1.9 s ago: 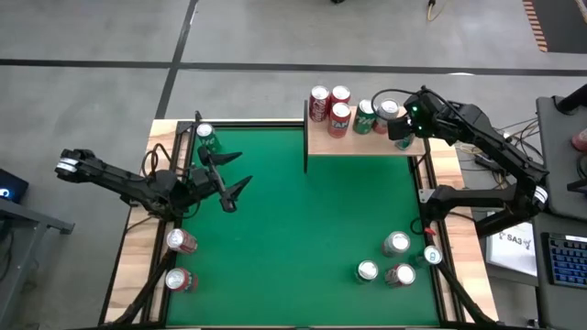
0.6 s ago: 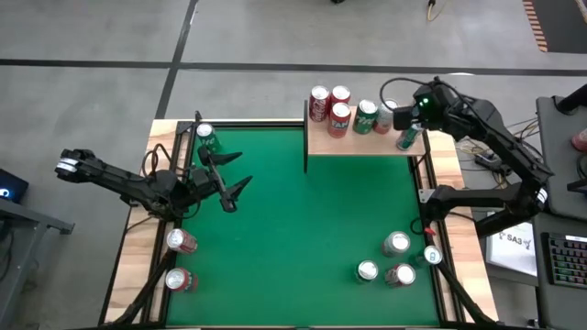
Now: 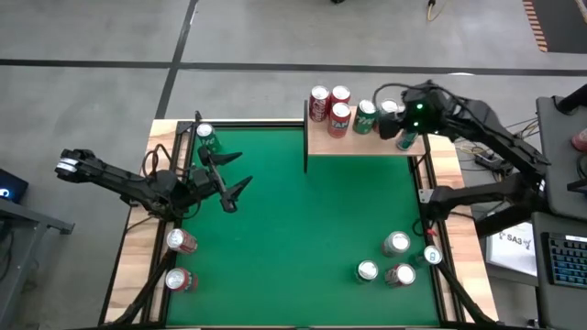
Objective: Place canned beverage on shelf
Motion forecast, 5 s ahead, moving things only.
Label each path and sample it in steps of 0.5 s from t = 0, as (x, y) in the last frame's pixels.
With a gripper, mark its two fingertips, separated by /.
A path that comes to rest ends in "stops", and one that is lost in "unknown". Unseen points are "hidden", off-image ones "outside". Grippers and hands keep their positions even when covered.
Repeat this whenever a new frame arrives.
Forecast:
robot's left gripper: (243, 154)/(253, 176) (243, 155)/(253, 176) (243, 155)/(253, 176) (243, 155)/(253, 176) (243, 155)/(253, 176) (243, 155)/(253, 176) (243, 155)/(253, 176) (243, 155)/(253, 176) (247, 156)/(257, 178) (263, 163)/(273, 184) (265, 163)/(274, 185)
robot's right gripper: (380, 120)/(394, 115) (391, 133)/(396, 131) (398, 132)/(399, 132) (401, 131)/(403, 130) (403, 128)/(404, 127) (406, 127)/(407, 127) (408, 127)/(409, 127) (403, 129)/(404, 128) (397, 122)/(398, 121) (386, 143)/(387, 142) (385, 141)/(386, 140)

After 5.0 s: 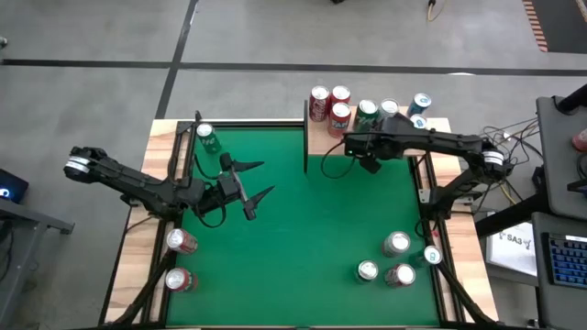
robot's right gripper: (385, 141)/(386, 140) (396, 142)/(397, 141) (400, 141)/(401, 140) (402, 144)/(403, 143) (405, 147)/(406, 146) (406, 146)/(407, 145) (401, 142)/(401, 141) (385, 139)/(386, 138) (391, 131)/(393, 131) (408, 119)/(410, 119) (412, 122)/(413, 122)

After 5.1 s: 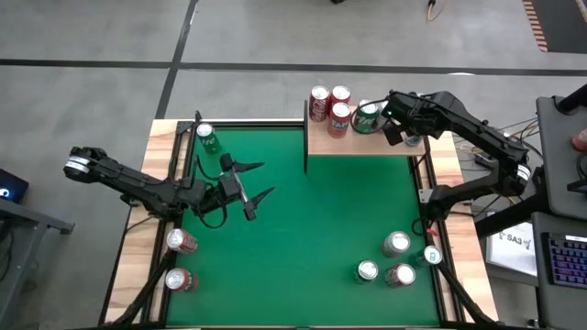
robot's left gripper: (265, 164)/(274, 186) (265, 164)/(274, 186) (265, 165)/(274, 187) (265, 165)/(274, 187) (265, 165)/(274, 187) (265, 165)/(274, 187) (265, 165)/(274, 187) (265, 165)/(274, 187) (265, 165)/(274, 187) (266, 166)/(275, 188) (276, 203)/(274, 225)
robot's right gripper: (412, 122)/(413, 122) (398, 140)/(399, 139) (413, 129)/(414, 129) (427, 136)/(427, 136) (424, 133)/(424, 133) (425, 128)/(425, 128) (422, 126)/(422, 126) (423, 123)/(423, 123) (422, 122)/(422, 122) (401, 127)/(401, 127) (362, 158)/(362, 158)

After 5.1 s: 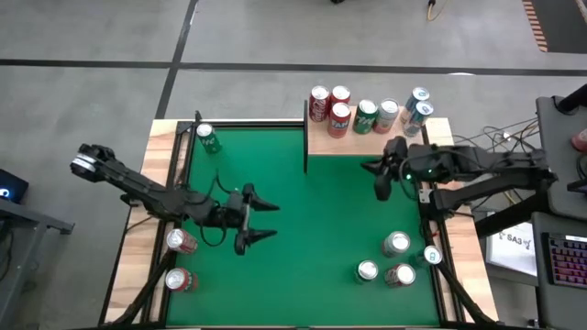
robot's left gripper: (280, 210)/(278, 231) (245, 216)/(258, 232) (211, 224)/(228, 236) (192, 242)/(210, 254) (176, 253)/(196, 263) (167, 241)/(187, 248) (167, 233)/(187, 240) (169, 229)/(189, 235) (178, 231)/(198, 237) (183, 233)/(199, 238) (192, 228)/(205, 233)
robot's right gripper: (359, 165)/(359, 165) (350, 175)/(350, 175) (349, 175)/(349, 175) (341, 177)/(341, 177) stops

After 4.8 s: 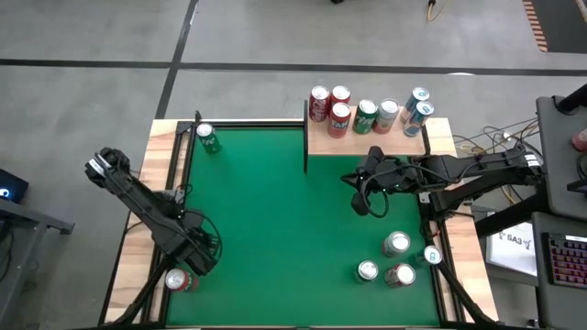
robot's left gripper: (186, 233)/(202, 239) (200, 226)/(209, 230) (199, 225)/(205, 228) (193, 229)/(197, 232) (192, 231)/(197, 233) (209, 219)/(213, 222) (196, 232)/(200, 235) (188, 237)/(192, 240) (188, 235)/(193, 237) (201, 232)/(206, 234) (193, 232)/(198, 235)
robot's right gripper: (340, 178)/(340, 178) (340, 178)/(340, 178) (340, 178)/(340, 178) (340, 179)/(340, 179) (340, 179)/(340, 179) (333, 180)/(333, 180) (292, 193)/(292, 193) (275, 195)/(275, 195) (275, 195)/(275, 195) (275, 195)/(275, 195) (255, 208)/(255, 208)

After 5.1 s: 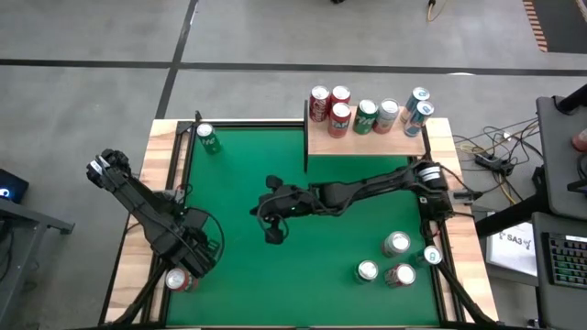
robot's left gripper: (191, 235)/(195, 237) (184, 240)/(189, 243) (192, 235)/(196, 238) (195, 237)/(199, 239) (193, 237)/(197, 240) (195, 234)/(199, 237) (180, 247)/(185, 250) (181, 242)/(191, 248) (174, 235)/(196, 247) (173, 231)/(195, 242) (178, 236)/(199, 247)
robot's right gripper: (249, 212)/(249, 212) (227, 227)/(227, 227) (226, 227)/(226, 227) (220, 233)/(220, 230) (212, 242)/(211, 225) (209, 245)/(208, 225) (211, 244)/(209, 224) (213, 248)/(210, 229) (217, 251)/(213, 232) stops

